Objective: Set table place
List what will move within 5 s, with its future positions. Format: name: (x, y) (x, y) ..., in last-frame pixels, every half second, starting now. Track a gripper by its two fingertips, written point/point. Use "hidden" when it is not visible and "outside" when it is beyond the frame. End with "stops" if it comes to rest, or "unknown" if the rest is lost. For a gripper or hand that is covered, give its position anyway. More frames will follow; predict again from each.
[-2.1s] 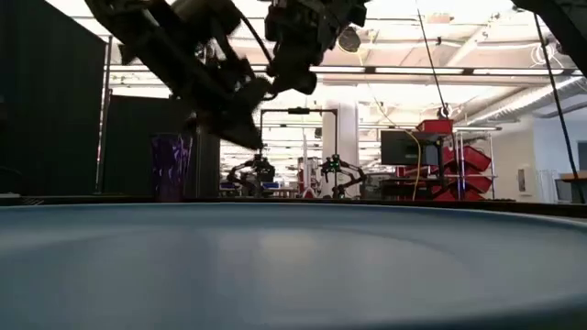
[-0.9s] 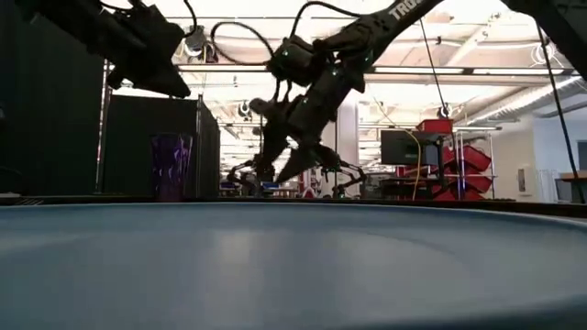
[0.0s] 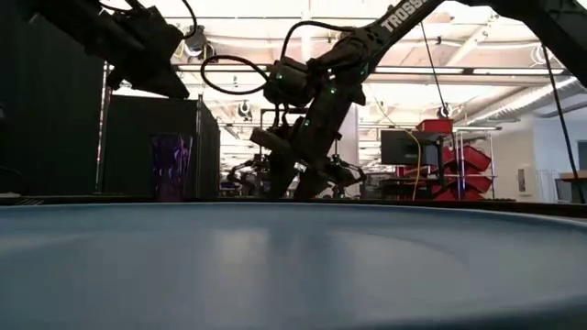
right gripper: (271, 204)/(293, 207) (262, 198)/(284, 202) (275, 201)/(293, 204) (274, 203)/(292, 206) (270, 203)/(285, 206) (266, 199)/(285, 204) (268, 194)/(290, 200) (271, 188)/(294, 196) (271, 188)/(297, 196) (268, 196)/(295, 202) (270, 204)/(294, 209)

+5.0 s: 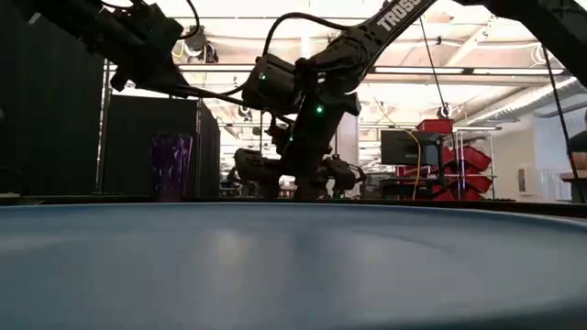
right gripper: (270, 204)/(294, 209) (276, 206)/(295, 210) (281, 207)/(293, 211) (286, 207)/(293, 209) (289, 204)/(295, 206) (305, 205)/(310, 206) (350, 206)/(356, 207) (389, 207)/(395, 209) (395, 199)/(401, 201) (390, 191)/(401, 195) (393, 194)/(409, 199)

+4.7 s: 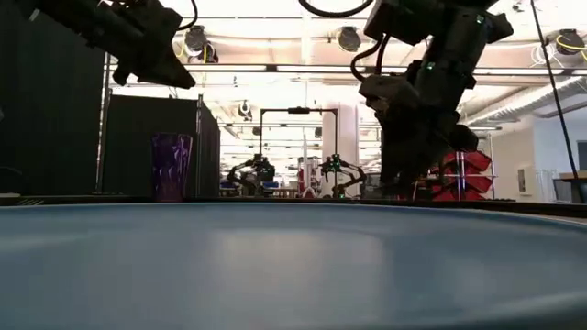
dark thin utensil: (403, 189) (415, 200) hidden hidden hidden hidden hidden hidden hidden hidden hidden
left gripper: (188, 89)/(195, 84) (188, 89)/(195, 84) (191, 89)/(198, 84) (202, 89)/(208, 84) (214, 93)/(218, 86) (219, 100)/(222, 92) stops
right gripper: (385, 189)/(400, 192) (398, 198)/(415, 204) (405, 209)/(417, 213) (402, 207)/(413, 211) (401, 211)/(412, 214) (406, 219)/(416, 223) (407, 220)/(415, 224) (406, 218)/(414, 222) (397, 210)/(405, 214) (388, 202)/(397, 206) (398, 207)/(406, 210)

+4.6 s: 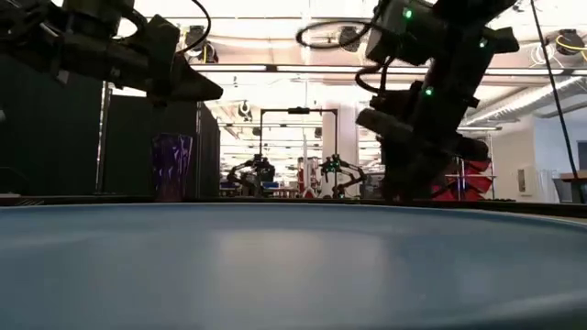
right gripper: (386, 201)/(395, 204) (401, 208)/(409, 212) (415, 216)/(423, 219) (447, 223)/(455, 226) (532, 235)/(540, 237) (580, 242)/(585, 245) (582, 242)/(585, 245) (580, 239)/(585, 242) outside outside outside

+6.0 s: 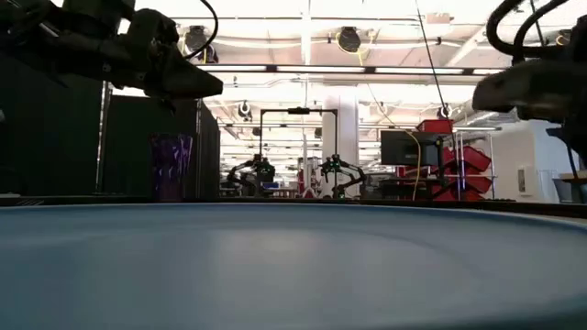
left gripper: (221, 93)/(223, 83) (221, 93)/(223, 83) (221, 93)/(223, 83) (221, 93)/(223, 83) (221, 93)/(223, 83) (221, 93)/(223, 83) (220, 95)/(222, 86) (221, 96)/(222, 87) (221, 95)/(223, 87) (226, 79)/(228, 69) (226, 79)/(228, 69)
right gripper: outside outside outside outside (581, 177)/(585, 180) (502, 171)/(511, 173) (386, 172)/(393, 174) (330, 170)/(340, 172) (316, 171)/(332, 173) (328, 198)/(347, 200) (329, 200)/(345, 202)

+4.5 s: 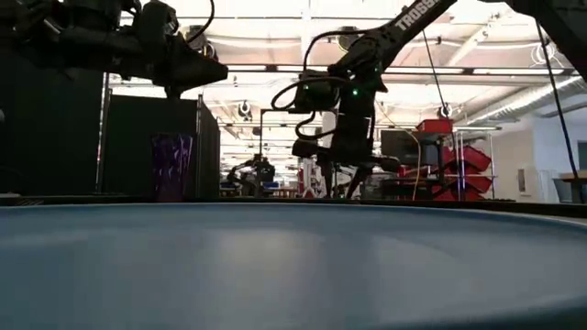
right gripper: (328, 198)/(347, 200) (329, 200)/(345, 202) (330, 202)/(344, 204) (331, 204)/(343, 205) (331, 204)/(341, 205) (333, 205)/(340, 206) (340, 205)/(346, 206) (352, 205)/(357, 206) (360, 204)/(365, 205) (369, 198)/(373, 199) (377, 192)/(382, 192)

